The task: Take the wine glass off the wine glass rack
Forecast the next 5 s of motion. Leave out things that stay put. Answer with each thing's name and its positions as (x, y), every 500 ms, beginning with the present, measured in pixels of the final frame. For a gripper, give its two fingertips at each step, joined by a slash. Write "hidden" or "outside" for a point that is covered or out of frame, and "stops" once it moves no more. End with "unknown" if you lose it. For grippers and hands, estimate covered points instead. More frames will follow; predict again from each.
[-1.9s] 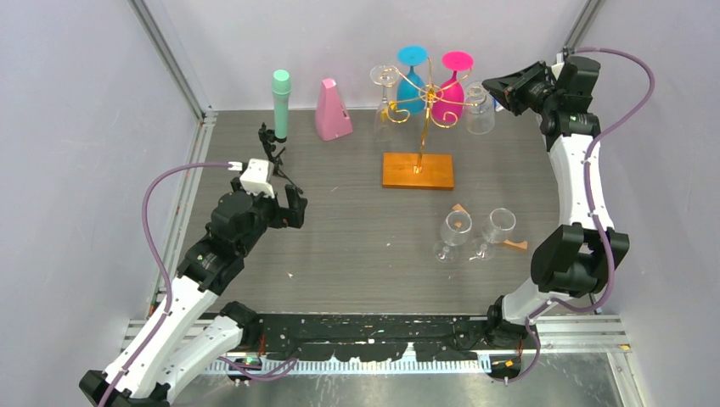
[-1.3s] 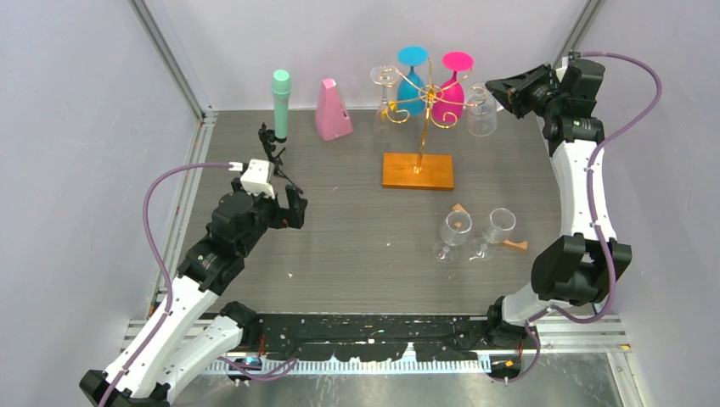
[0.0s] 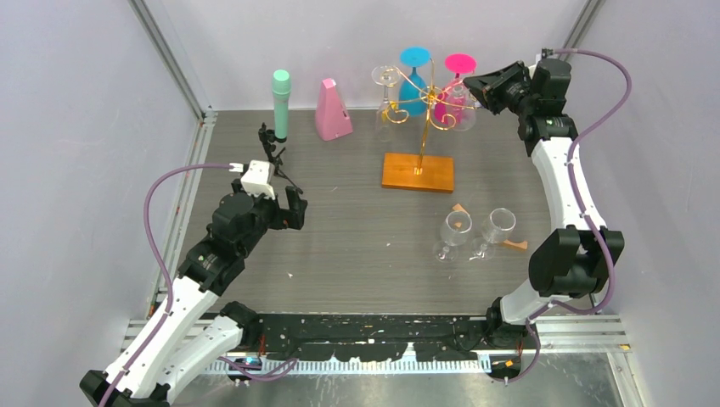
clear wine glass: (460, 108) (466, 100) (474, 98) (491, 96) (476, 119) (455, 148) (433, 176) (420, 170) (408, 155) (405, 148) (408, 144)
robot's left gripper: (271, 195)/(305, 200) (270, 195)/(304, 200) (269, 195)/(304, 200) (269, 195)/(304, 200) (268, 195)/(303, 200) (272, 196)/(306, 202) (308, 208)/(332, 213) (347, 199)/(350, 184) (369, 157)/(353, 143) (384, 164)/(368, 150) (392, 155)/(385, 149)
robot's right gripper: (466, 81)/(467, 83) (472, 74)/(472, 76) (480, 72)/(481, 74) (495, 71)/(496, 73) (510, 73)/(511, 75) (517, 95)/(518, 97) (454, 146)/(455, 147) (427, 144)/(426, 146) (428, 124)/(427, 125) (432, 119)/(430, 121) (440, 111)/(438, 113)

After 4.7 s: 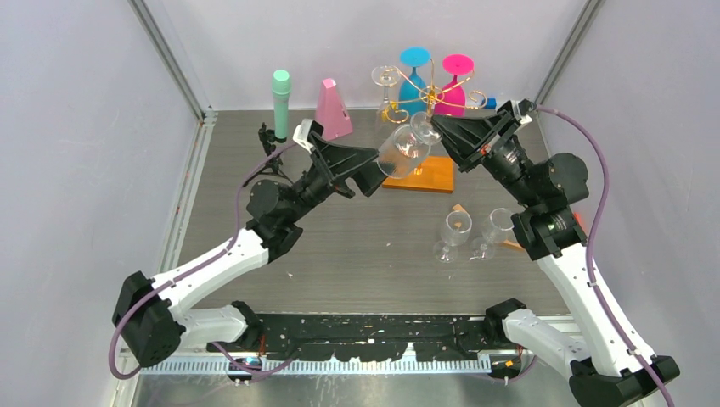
clear wine glass: (406, 147) (409, 141) (408, 147) (389, 169) (370, 204) (385, 216) (396, 228) (400, 234) stops
robot's left gripper: (395, 164)/(378, 150) (395, 147)/(386, 143) (390, 149)/(388, 149) (388, 169)/(387, 169) (379, 213)/(381, 213) (397, 221)/(399, 221) (406, 233)/(407, 234) (409, 240)/(412, 242) (402, 228)/(418, 238) (361, 197)/(395, 215) (322, 201)/(355, 214)
robot's right gripper: (434, 116)/(433, 118) (441, 110)/(439, 112) (445, 116)/(443, 118) (455, 130)/(450, 150) (484, 177)/(498, 195) (483, 189)/(499, 207) (490, 193)/(506, 209) (500, 195)/(518, 211) (499, 194)/(517, 210) (462, 155)/(480, 173) (462, 69)/(478, 90)

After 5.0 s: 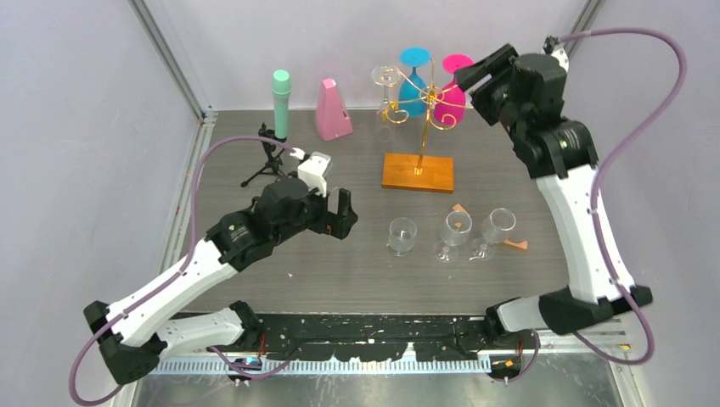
robot's left gripper: (323, 202)/(356, 215) (313, 200)/(347, 211) (318, 202)/(352, 213) (316, 204)/(350, 215) (313, 208)/(347, 219) stops
robot's right gripper: (460, 72)/(477, 93) (491, 72)/(495, 80) (482, 54)/(487, 66) (474, 56)/(478, 68) (468, 52)/(472, 63) (472, 52)/(476, 62) (472, 54)/(476, 64) (469, 55)/(474, 65) (469, 56)/(474, 66) (469, 59)/(474, 70) (466, 63)/(469, 69)

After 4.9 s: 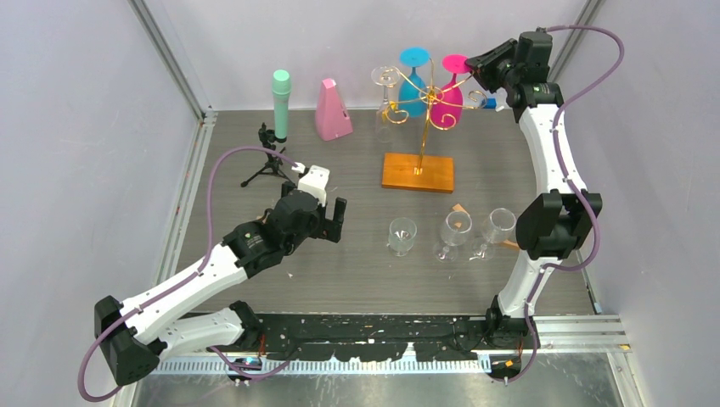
pink wine glass: (449, 93) (450, 93) (451, 92) (451, 92) (452, 92) (452, 92) (457, 91) (463, 89) stops
robot's right gripper: (466, 63)/(469, 69) (467, 63)/(469, 67) (465, 61)/(471, 67) (465, 61)/(472, 67) (471, 51)/(476, 56) (474, 51)/(481, 58) (471, 55)/(478, 62) (461, 58)/(466, 62) (463, 59)/(463, 59) (472, 57)/(472, 57) (479, 53)/(479, 53)

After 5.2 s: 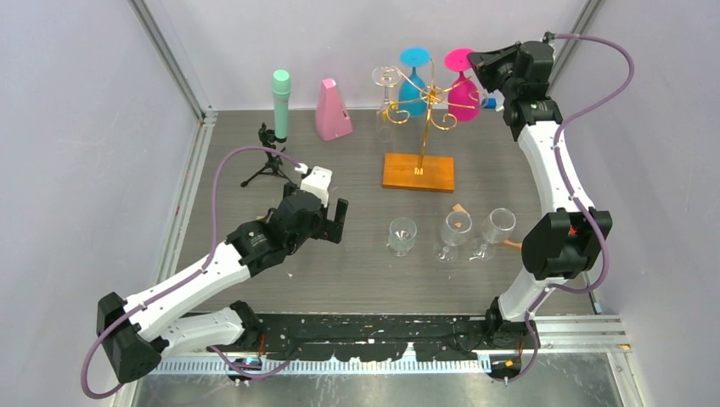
pink wine glass: (462, 88) (446, 76) (478, 74) (515, 73) (487, 124) (445, 151) (423, 145) (411, 142) (393, 149) (364, 167) (336, 184)
robot's left gripper: (308, 208)/(342, 220) (308, 209)/(342, 220) (308, 209)/(342, 220) (308, 209)/(343, 219) (315, 211)/(348, 220) (347, 200)/(370, 201) (384, 163)/(383, 149) (382, 152)/(370, 139) (373, 151)/(367, 146) (365, 155)/(365, 155) (331, 187)/(331, 187)
robot's right gripper: (469, 57)/(469, 58) (451, 48)/(451, 48) (471, 30)/(471, 30) (527, 42)/(527, 42) (511, 105)/(511, 105) (465, 132)/(465, 132) (456, 117)/(456, 117) (447, 109)/(447, 110) (444, 113)/(444, 114) (439, 119)/(432, 126) (458, 124)/(456, 138)

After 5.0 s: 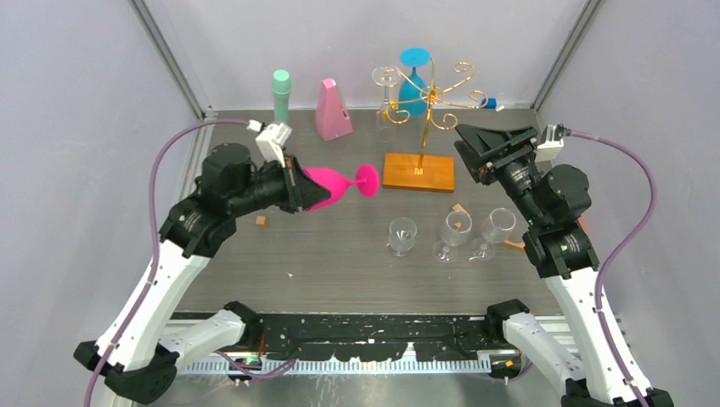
pink wine glass: (334, 186) (325, 225) (346, 228) (353, 231) stops
robot's left gripper: (329, 193)/(329, 193) (334, 226)/(335, 226) (356, 229)/(357, 229) (364, 234)/(369, 237) (354, 201)/(375, 213) (349, 101)/(376, 98) (357, 76)/(380, 64) (358, 72)/(378, 59) (366, 77)/(382, 68) (378, 69)/(379, 69) (379, 69)/(379, 68)
robot's right gripper: (459, 125)/(457, 140) (463, 144)/(469, 158) (474, 151)/(482, 165) (475, 154)/(483, 168) stops

